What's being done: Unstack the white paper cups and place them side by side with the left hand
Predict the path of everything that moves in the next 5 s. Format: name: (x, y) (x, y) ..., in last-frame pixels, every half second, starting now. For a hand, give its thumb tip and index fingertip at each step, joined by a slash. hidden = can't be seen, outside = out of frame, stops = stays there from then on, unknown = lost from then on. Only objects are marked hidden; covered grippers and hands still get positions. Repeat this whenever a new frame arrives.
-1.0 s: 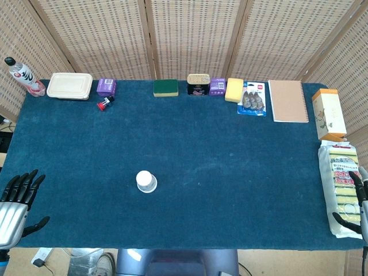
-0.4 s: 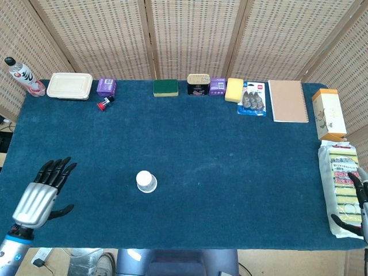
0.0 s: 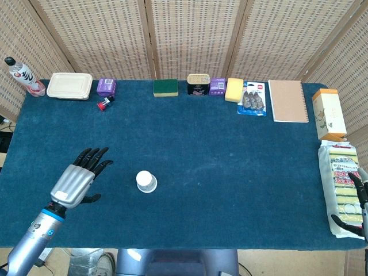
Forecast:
white paper cup: (146, 181) (146, 181) (146, 181) (146, 181) (146, 180) (140, 177) (129, 172) (117, 171) (123, 177) (126, 178) (128, 178)
left robot hand: (101, 195)/(113, 162) (122, 194)/(137, 163) (135, 191)/(149, 163) (138, 190)/(150, 167) (140, 188)/(149, 170) (135, 185)/(144, 167) (122, 180)/(129, 161) (109, 178)/(115, 160) (115, 184)/(122, 166) (119, 184)/(126, 166) (122, 183)/(132, 159)
right robot hand: (332, 216)/(349, 173) (332, 215)/(350, 173) (337, 213)/(358, 171) (337, 212)/(358, 170) (338, 212)/(359, 170) (337, 212)/(357, 170) (334, 213)/(353, 171) (331, 213)/(348, 171) (332, 213)/(350, 171) stops

